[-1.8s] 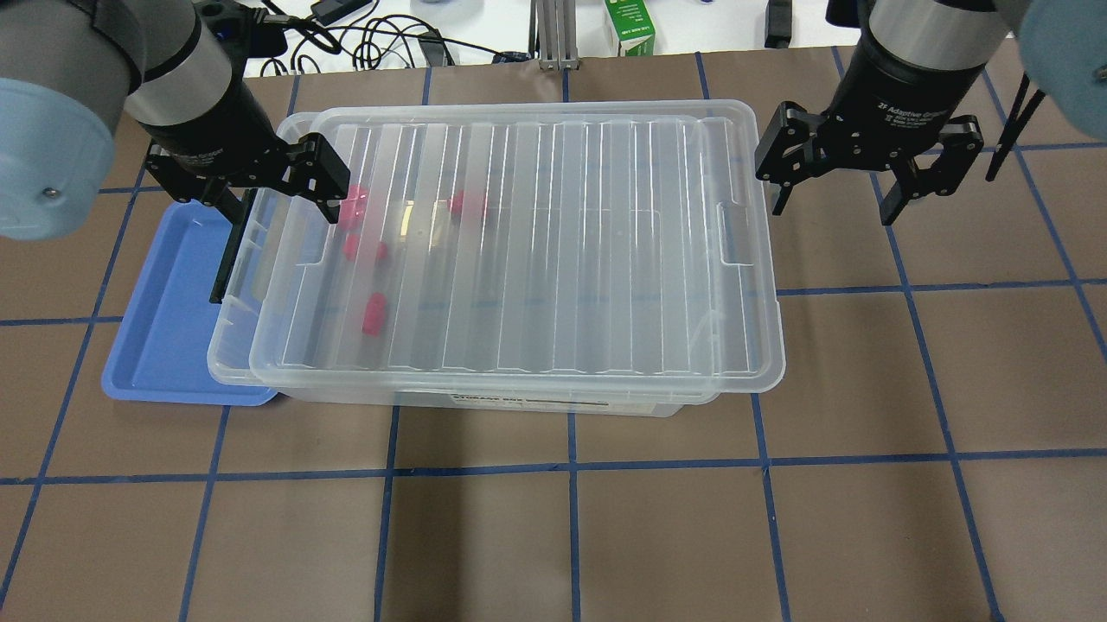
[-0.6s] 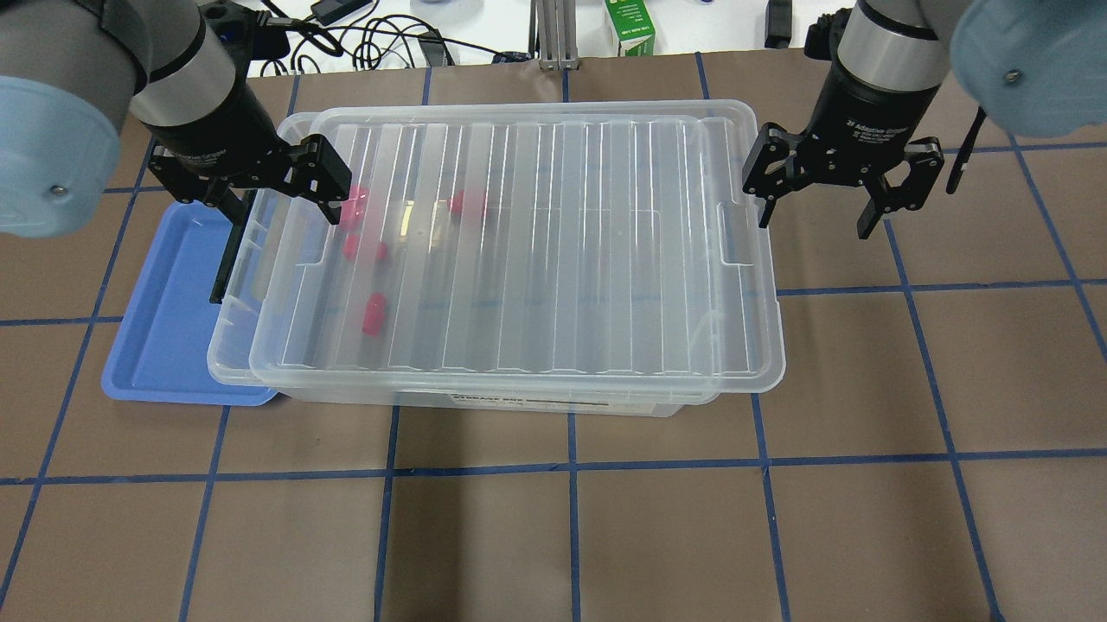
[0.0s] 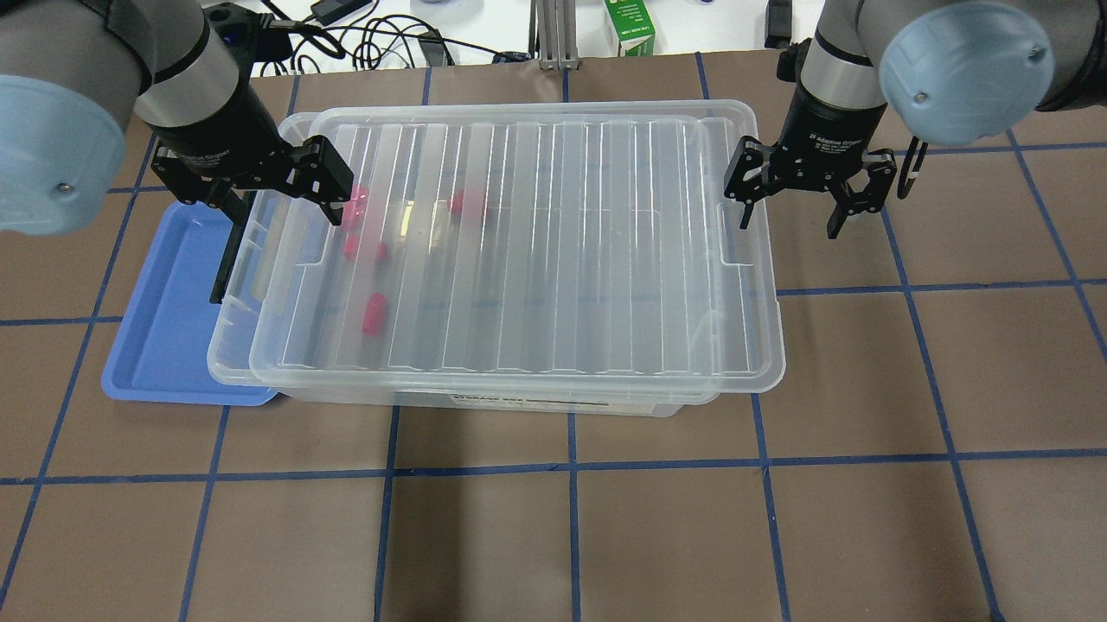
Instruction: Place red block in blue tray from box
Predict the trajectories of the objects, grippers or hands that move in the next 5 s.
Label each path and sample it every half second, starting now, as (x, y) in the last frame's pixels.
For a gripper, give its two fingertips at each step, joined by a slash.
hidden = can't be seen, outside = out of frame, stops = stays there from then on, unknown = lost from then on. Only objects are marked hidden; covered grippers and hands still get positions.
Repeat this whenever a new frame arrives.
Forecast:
clear plastic box lid: (526, 244) (526, 244) (537, 244) (568, 244) (599, 244) (632, 244) (664, 244) (679, 244) (694, 244) stops
robot's left gripper: (249, 219)/(335, 218) (250, 220)/(336, 219) (250, 220)/(336, 219) (250, 219)/(336, 219) (257, 224)/(342, 223) (275, 226)/(357, 226) (275, 230)/(352, 235) (292, 243)/(363, 248) (310, 266)/(376, 272) (331, 292)/(393, 297) (342, 295)/(401, 301)
robot's right gripper: (747, 224)/(828, 233) (740, 227)/(816, 235) (757, 228)/(832, 236) (782, 225)/(857, 232) (824, 222)/(901, 227) (863, 220)/(942, 222) (893, 220)/(972, 219) (908, 220)/(988, 217) (931, 220)/(1011, 217) (926, 186)/(1009, 184) (944, 146)/(1037, 143)

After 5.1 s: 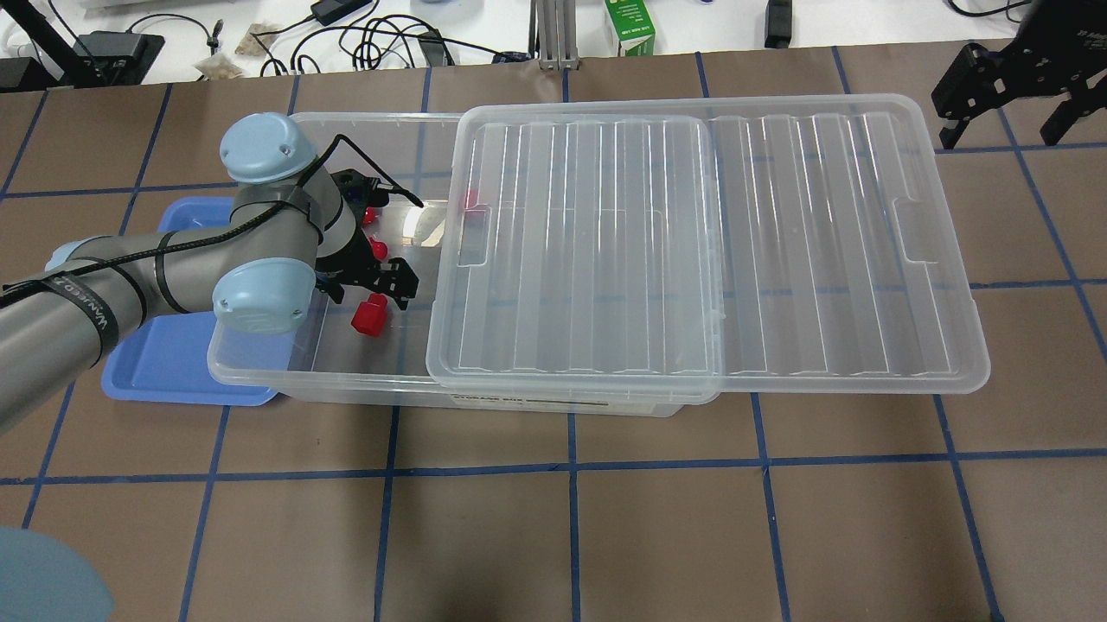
clear plastic box lid: (699, 244) (699, 244) (699, 244) (699, 244) (699, 244) (699, 244) (699, 244) (699, 244) (676, 244) (647, 244) (612, 244)
red block: (370, 314) (370, 314) (369, 310) (367, 298) (334, 237) (241, 218) (160, 235) (171, 265) (189, 283) (204, 295) (204, 295)
robot's left gripper: (343, 296)/(402, 302) (348, 306)/(405, 312) (357, 314)/(399, 318) (364, 303)/(386, 306) (337, 239)/(362, 241) (254, 207)/(281, 208) (158, 227)/(182, 230) (158, 256)/(178, 259) (192, 282)/(211, 285) (198, 287)/(220, 290) (164, 269)/(214, 276)
robot's right gripper: (947, 143)/(1041, 139) (951, 140)/(1046, 136) (953, 144)/(1048, 140) (953, 146)/(1048, 142) (963, 168)/(1056, 164) (996, 237)/(1087, 238) (988, 260)/(1076, 262) (970, 255)/(1055, 257) (933, 249)/(1013, 249) (905, 243)/(984, 239) (870, 243)/(948, 239)

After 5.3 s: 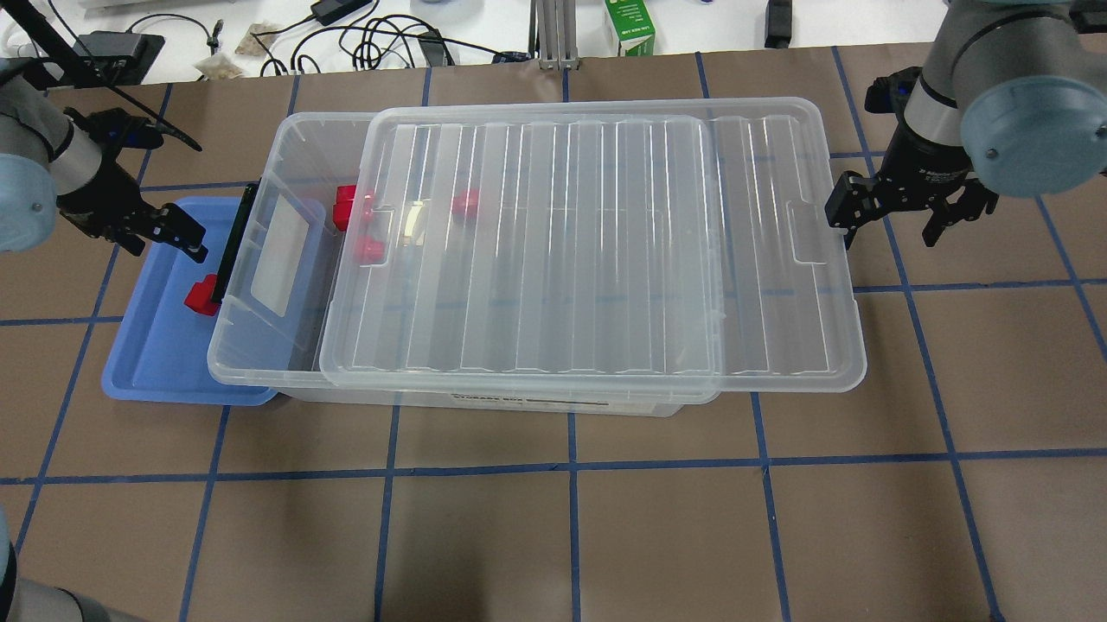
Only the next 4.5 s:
clear plastic box lid: (595, 244) (567, 244) (545, 244) (530, 244) (515, 244) (500, 244) stops
robot's left gripper: (149, 255)/(205, 262) (160, 220)/(227, 222) (234, 203)/(309, 204) (281, 207)/(361, 209) (286, 203)/(366, 206) (273, 202)/(356, 205) (262, 201)/(346, 204) stops
robot's right gripper: (849, 243)/(927, 240) (813, 244)/(890, 243) (792, 245)/(868, 247) (775, 245)/(850, 250) (761, 247)/(834, 253) (751, 243)/(824, 247) (783, 197)/(865, 198) (798, 195)/(889, 199) (781, 219)/(873, 222) (766, 225)/(857, 224)

